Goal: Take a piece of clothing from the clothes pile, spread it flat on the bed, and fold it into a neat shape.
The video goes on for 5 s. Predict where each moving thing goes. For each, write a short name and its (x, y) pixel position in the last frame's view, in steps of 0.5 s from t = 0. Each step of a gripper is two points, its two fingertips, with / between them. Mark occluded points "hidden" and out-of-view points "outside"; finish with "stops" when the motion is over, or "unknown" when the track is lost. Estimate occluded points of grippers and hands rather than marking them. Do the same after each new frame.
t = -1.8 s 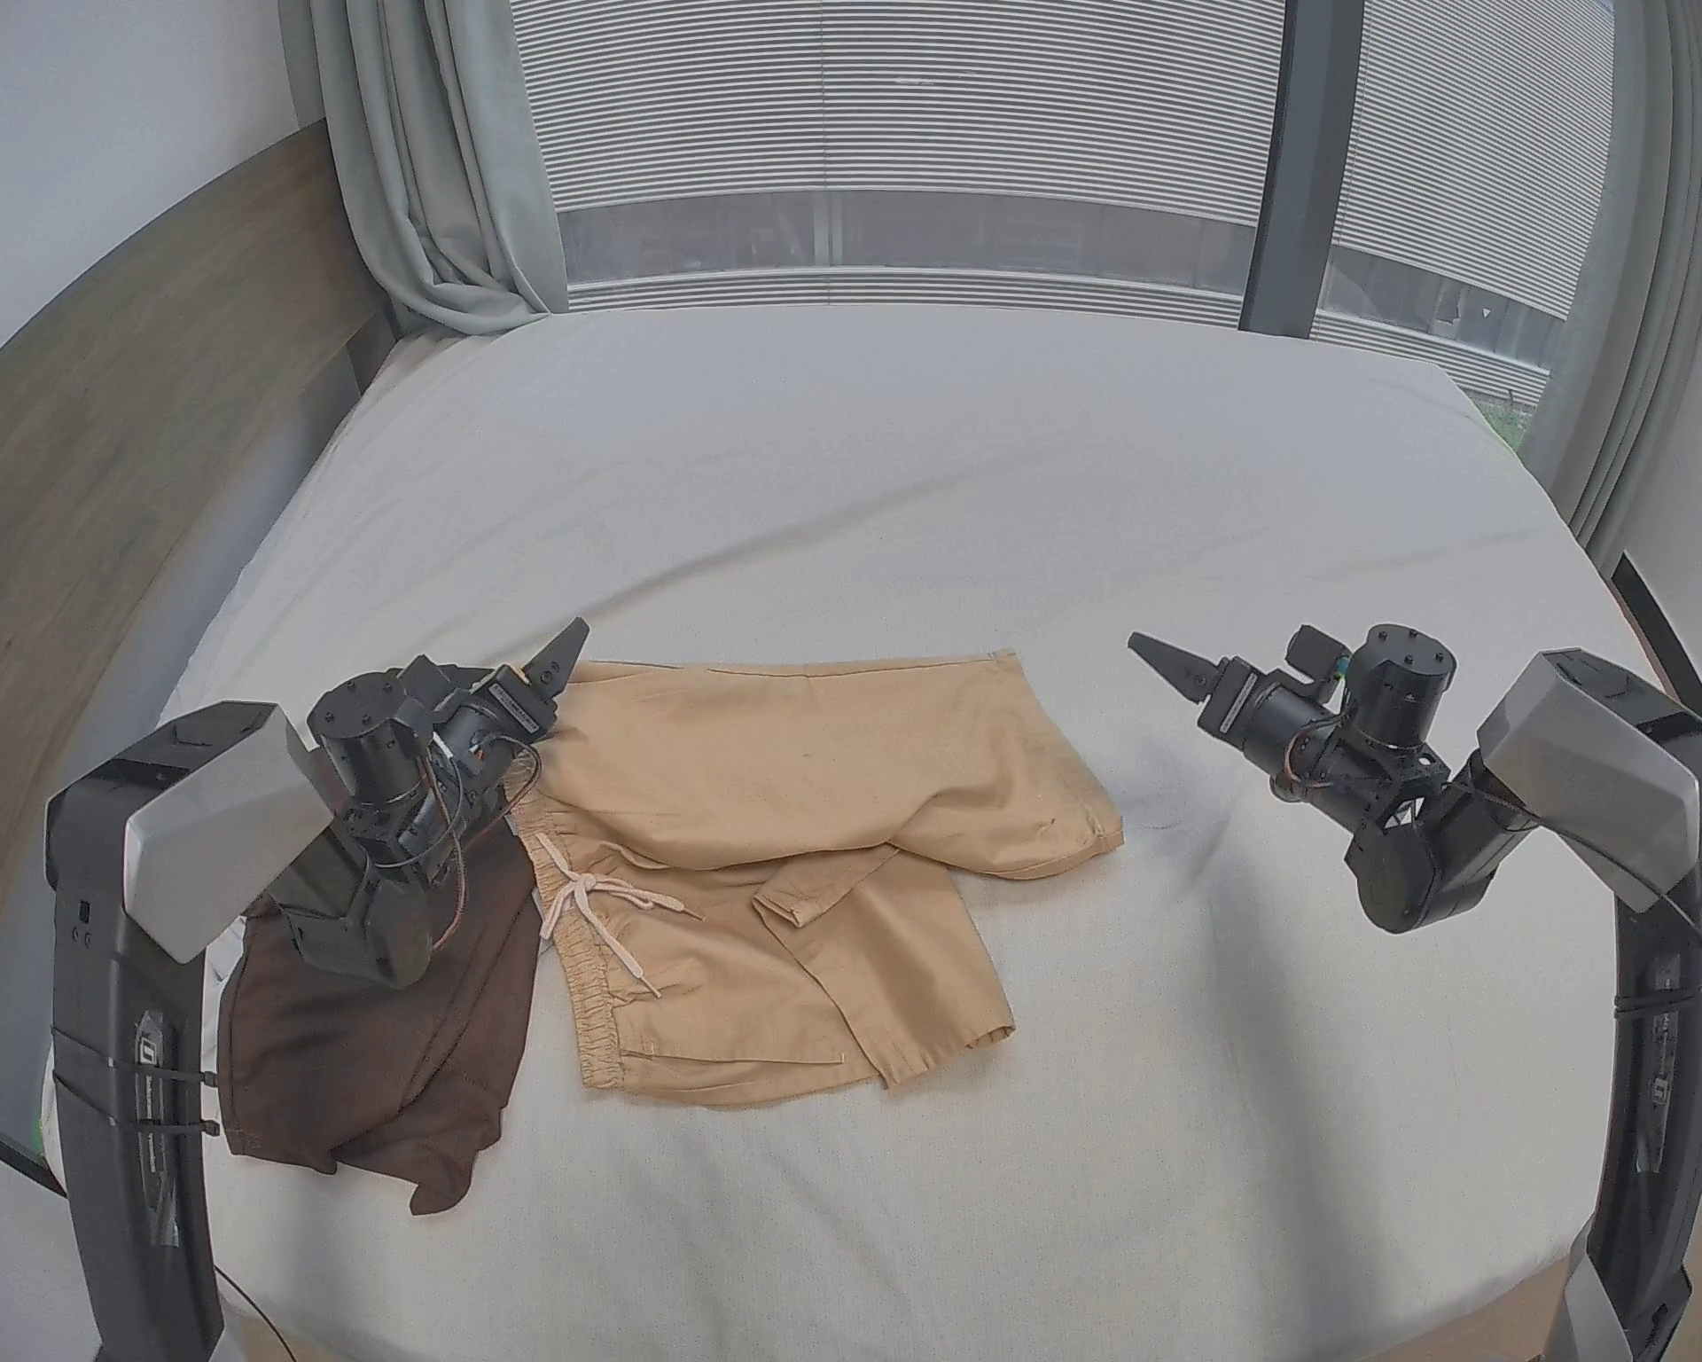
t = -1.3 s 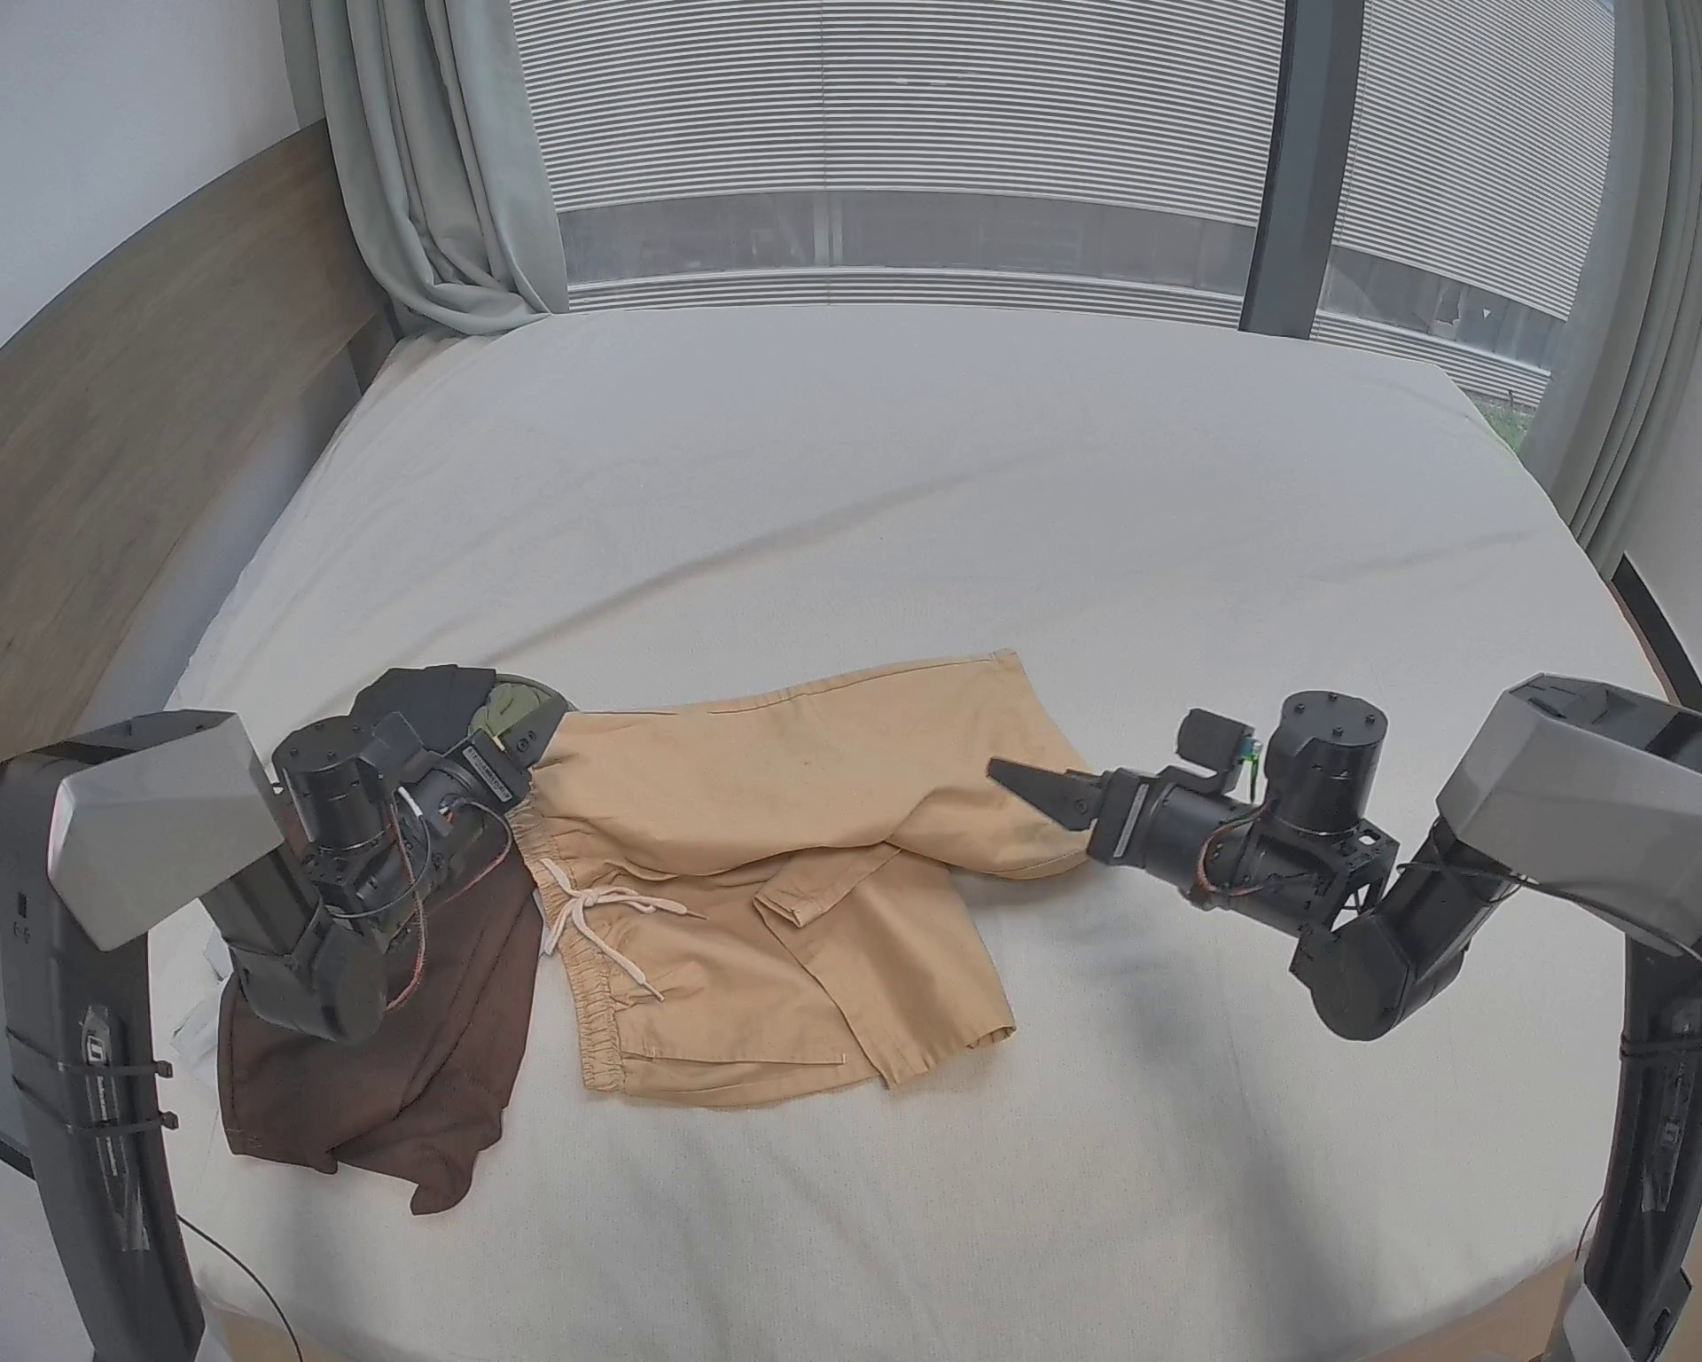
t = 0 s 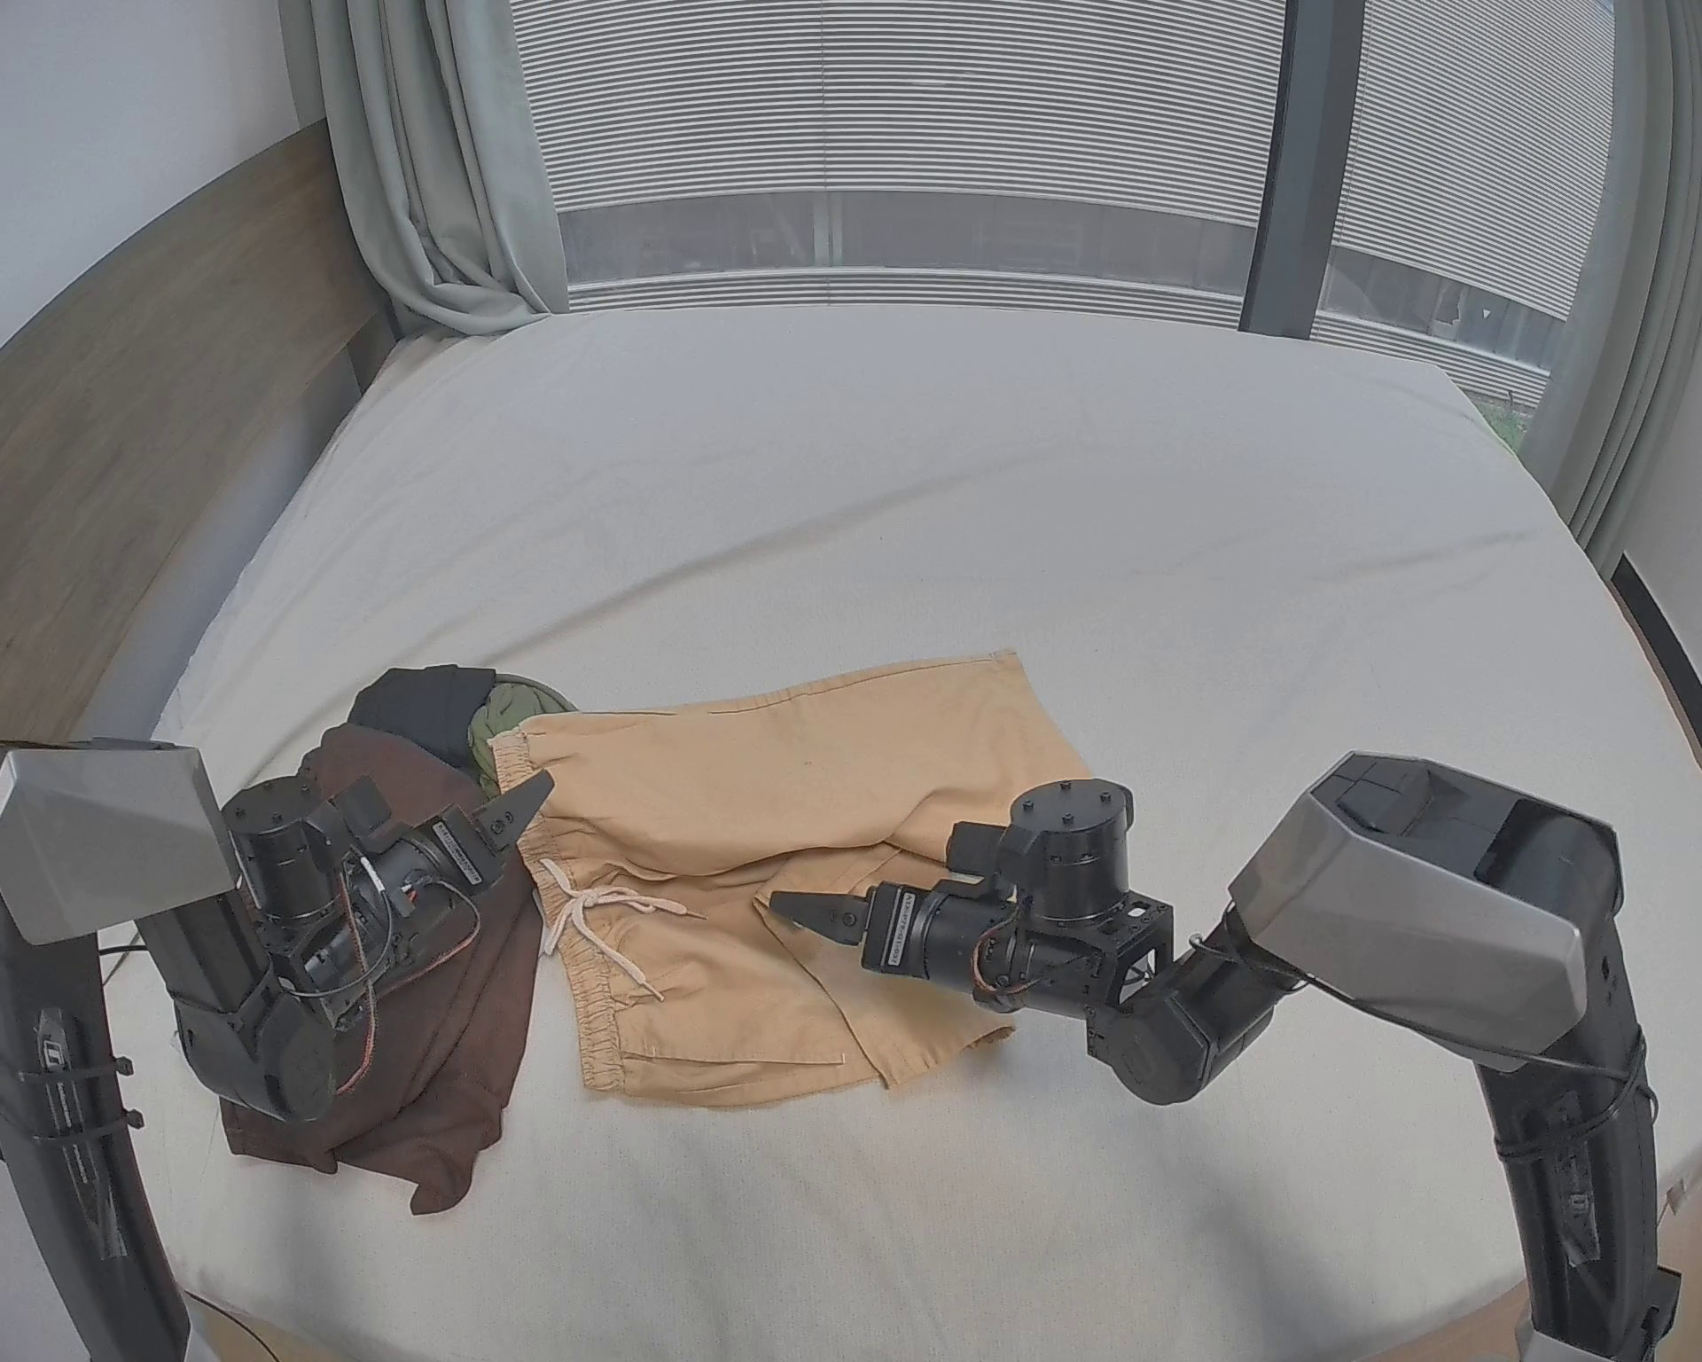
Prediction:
robot's right gripper: (781, 890)/(872, 907) (758, 889)/(849, 919) (746, 874)/(835, 910) (751, 876)/(812, 903) (816, 891)/(820, 894) (1001, 847)/(1005, 850) (1038, 847)/(1042, 850) (873, 835)/(957, 888) (813, 871)/(896, 914) (865, 898)/(870, 901) (1007, 881)/(1012, 884)

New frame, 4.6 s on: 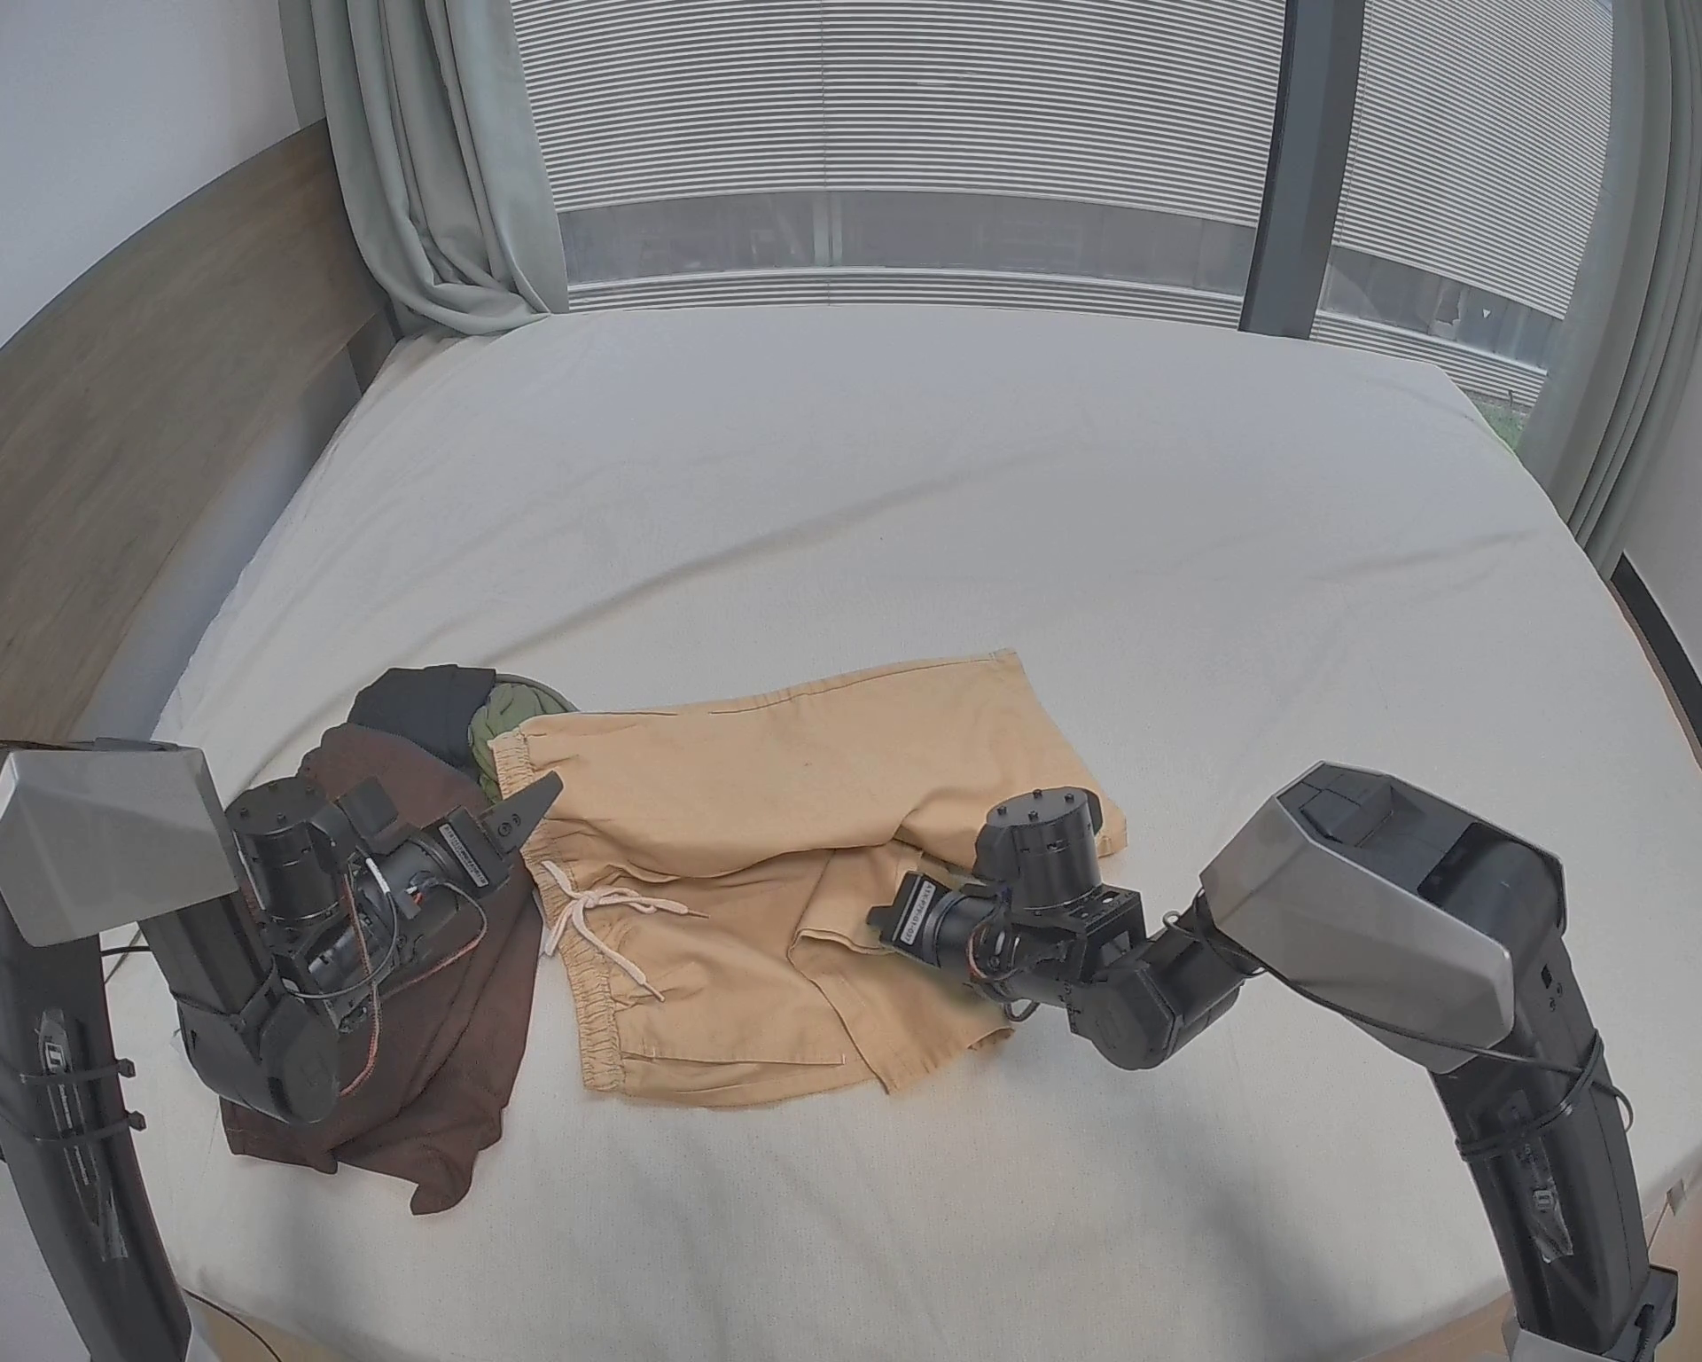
tan drawstring shorts: (792, 862) (797, 862) (804, 862) (824, 869) stops
robot's left gripper: (476, 819)/(554, 780) (482, 822)/(561, 783) (485, 823)/(563, 785) (488, 826)/(566, 788) (504, 846)/(582, 811) (526, 894)/(604, 860) (560, 1000)/(639, 971) (581, 1055)/(662, 1030) (594, 1057)/(669, 1034) (627, 1047)/(633, 1045) (623, 1042)/(630, 1041)
robot's right gripper: (874, 907)/(879, 910) (1037, 870)/(1041, 873) (1106, 819)/(1110, 822) (1136, 782)/(1140, 785) (1112, 763)/(1184, 805) (1148, 805)/(1225, 850) (1161, 831)/(1227, 876) (1164, 841)/(1228, 887) (1166, 834)/(1229, 882) (1151, 905)/(1215, 949) (1126, 950)/(1189, 990)

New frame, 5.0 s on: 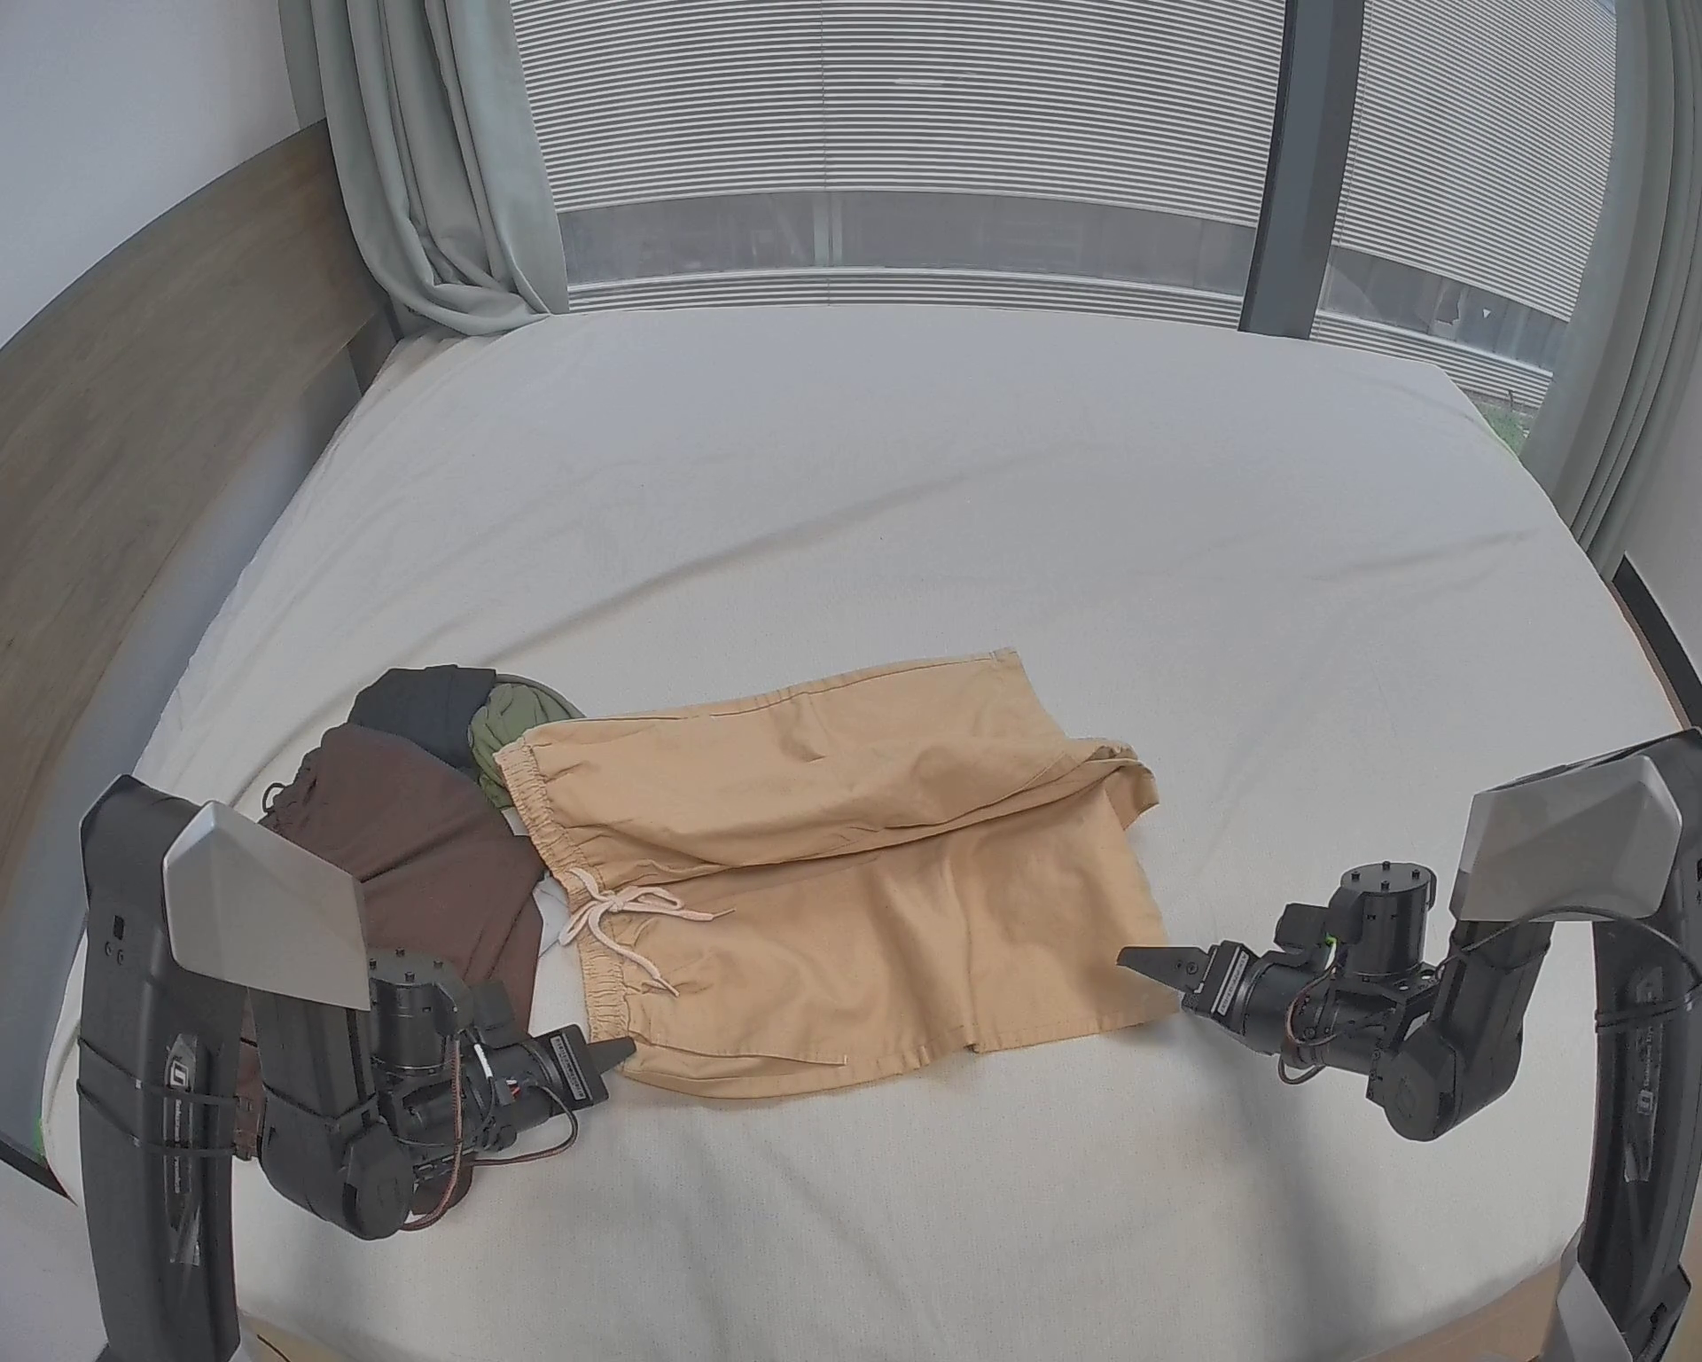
tan drawstring shorts: (832, 872) (832, 872) (835, 883) (841, 912) (849, 943) (851, 961) (851, 979) (848, 992) (848, 974) (844, 956) (840, 939)
robot's left gripper: (623, 1042)/(630, 1041) (623, 1042)/(630, 1040) (613, 1034)/(619, 1032) (578, 1062)/(584, 1060) (557, 1110)/(564, 1109) (556, 1149)/(563, 1148) (549, 1193)/(557, 1193) (538, 1225)/(546, 1226) (533, 1150)/(541, 1150) (532, 1081)/(538, 1080) (529, 1079)/(536, 1078)
robot's right gripper: (1126, 950)/(1189, 990) (1151, 987)/(1155, 990) (1156, 1005)/(1160, 1007) (1186, 1041)/(1189, 1043) (1207, 1088)/(1211, 1089) (1211, 1119)/(1215, 1119) (1219, 1147)/(1224, 1147) (1220, 1172)/(1225, 1172) (1216, 1127)/(1220, 1126) (1222, 1070)/(1227, 1069) (1220, 1022)/(1223, 1022)

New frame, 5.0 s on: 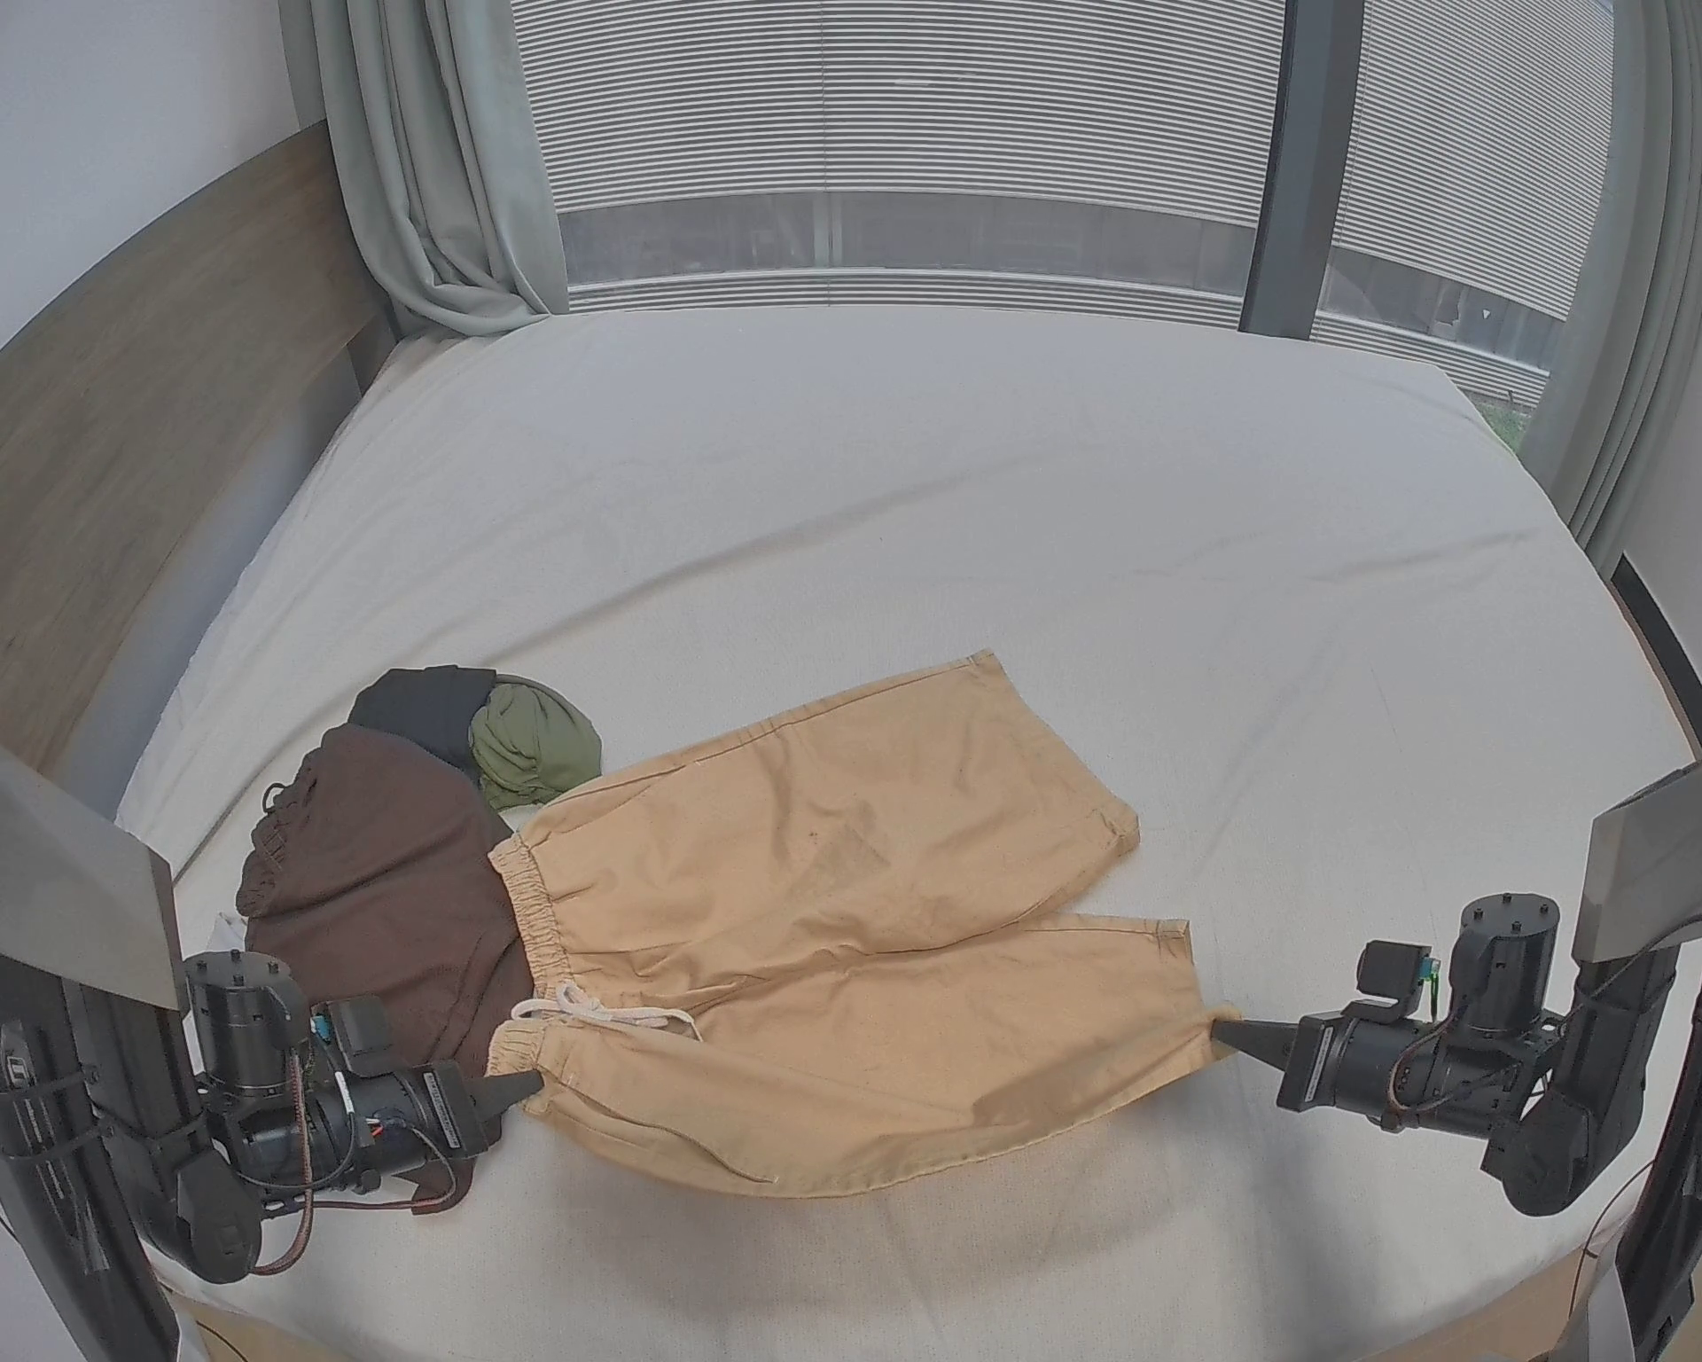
tan drawstring shorts: (840, 939) (832, 920) (832, 896) (838, 878) (844, 860) (848, 846) (846, 846) (844, 846) (839, 846) stops
robot's left gripper: (529, 1079)/(536, 1078) (527, 1070)/(533, 1068) (523, 1019)/(529, 1016) (516, 987)/(521, 983) (511, 958)/(516, 954) (502, 933)/(506, 927) (497, 908)/(502, 902) (502, 899)/(506, 894) (497, 889)/(501, 883) (500, 891)/(505, 885) (495, 892)/(518, 860)
robot's right gripper: (1220, 1022)/(1223, 1022) (1209, 943)/(1213, 943) (1196, 873)/(1200, 874) (1180, 799)/(1184, 801) (1188, 714)/(1192, 716) (1178, 640)/(1181, 643) (1136, 620)/(1139, 622) (1111, 623)/(1116, 626) (1087, 620)/(1091, 623) (1071, 627)/(1076, 629) (1061, 616)/(1080, 625)

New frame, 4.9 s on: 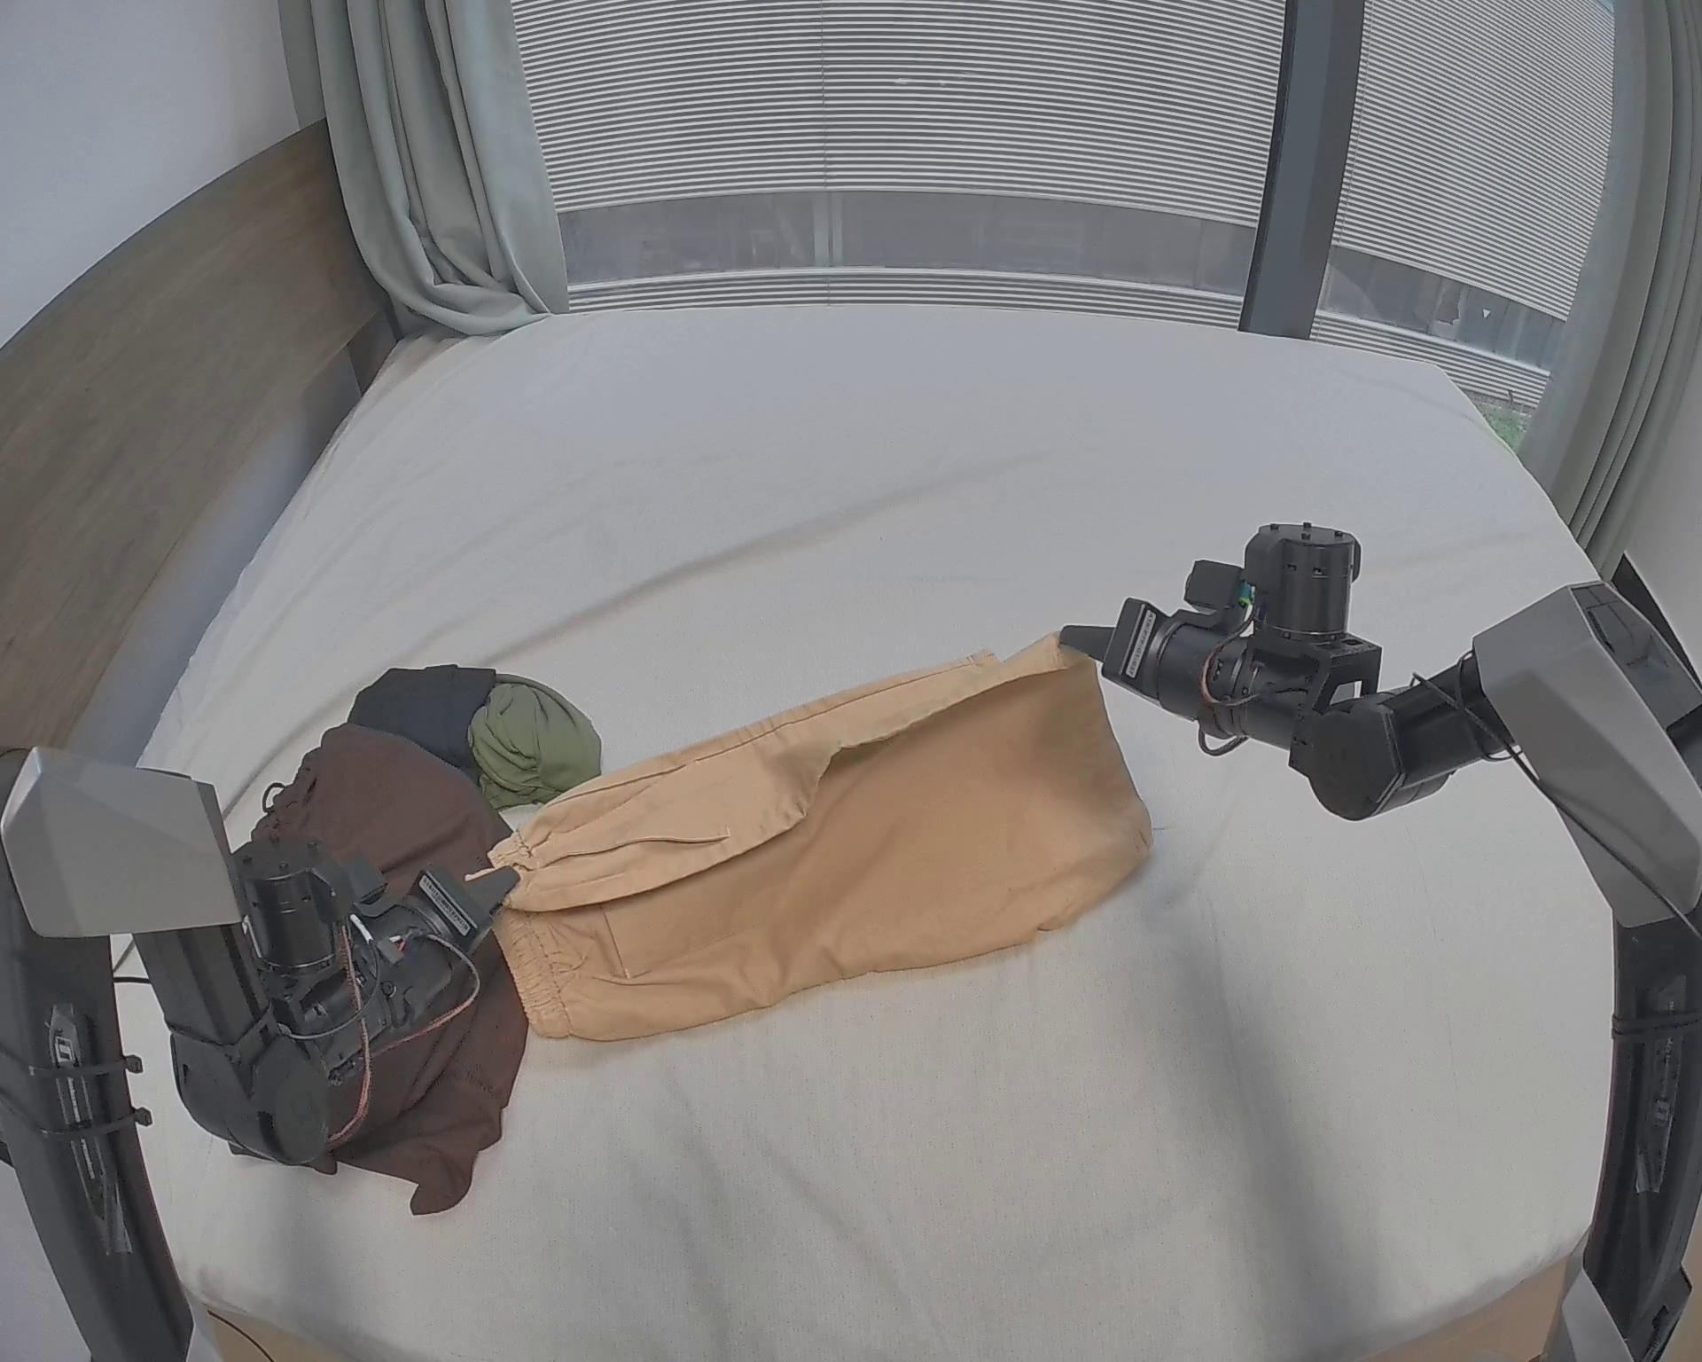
robot's left gripper: (503, 886)/(511, 875) (462, 885)/(514, 811) (463, 847)/(516, 772) (459, 781)/(523, 725) (447, 805)/(528, 773) (451, 819)/(532, 788) (453, 826)/(533, 795) stops
robot's right gripper: (1068, 632)/(1073, 634) (1028, 609)/(1106, 649) (1034, 678)/(1115, 715) (1071, 708)/(1144, 743) (1065, 782)/(1135, 812) (1029, 847)/(1101, 873) (1011, 885)/(1081, 913) (984, 905)/(1058, 932) (940, 897)/(1017, 924) (929, 877)/(1006, 907) (967, 912)/(977, 916)

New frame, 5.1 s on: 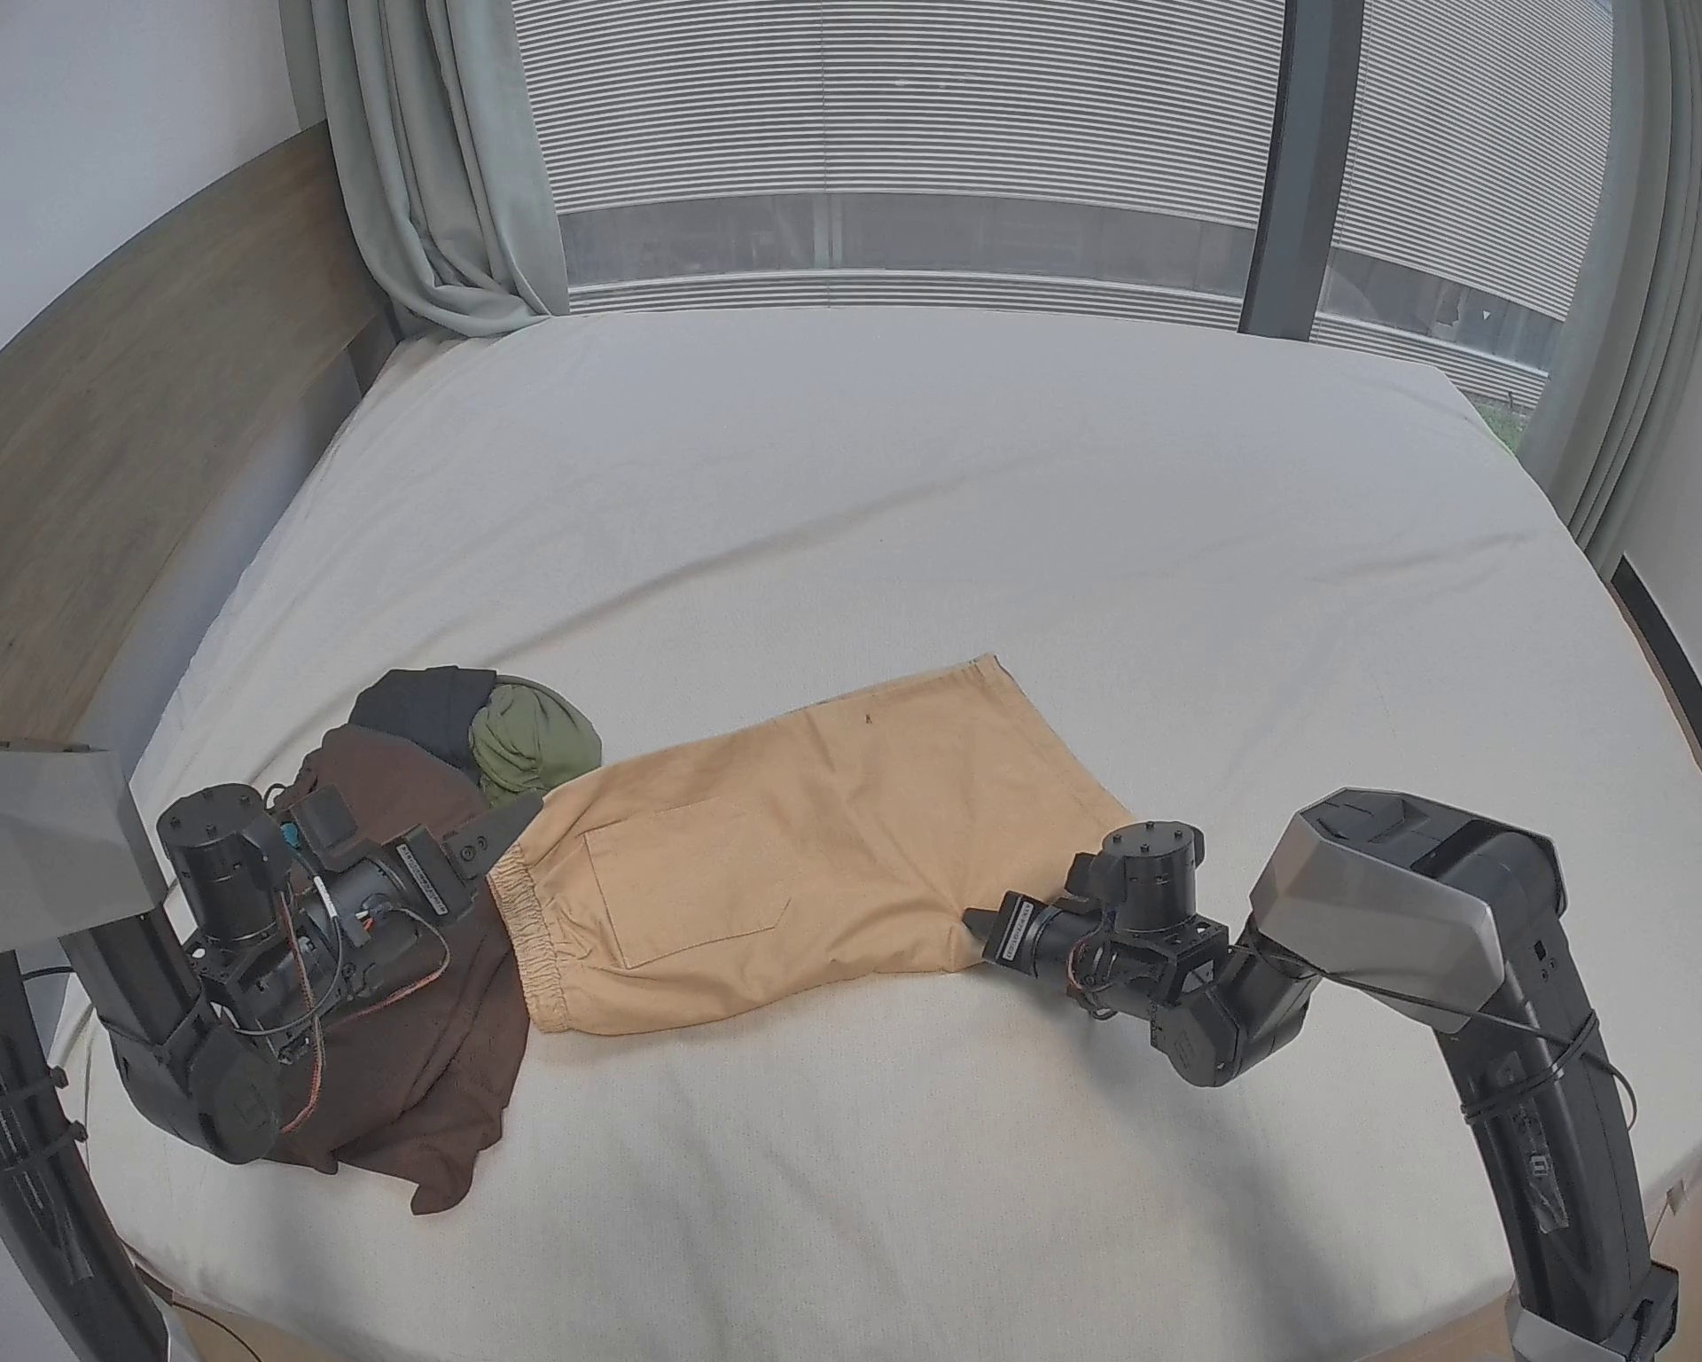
tan drawstring shorts: (819, 857) (821, 861) (824, 865) (824, 867) (824, 867) (827, 870) (868, 905) (910, 939) (933, 966) stops
robot's left gripper: (456, 834)/(534, 798) (455, 833)/(531, 796) (457, 838)/(533, 802) (454, 840)/(530, 803) (451, 840)/(527, 802) (451, 839)/(526, 802) (454, 845)/(528, 806) (478, 877)/(555, 842) (542, 949)/(623, 923) (573, 990)/(649, 971) (587, 1019)/(664, 1000)
robot's right gripper: (970, 918)/(976, 920) (1009, 944)/(1015, 946) (1045, 964)/(1051, 965) (974, 932)/(1062, 954) (902, 884)/(987, 921) (953, 914)/(958, 917) (1015, 955)/(1021, 957) (1074, 1004)/(1080, 1005) (1100, 1049)/(1106, 1050) (1059, 1058)/(1156, 1074) (1028, 1138)/(1127, 1132)

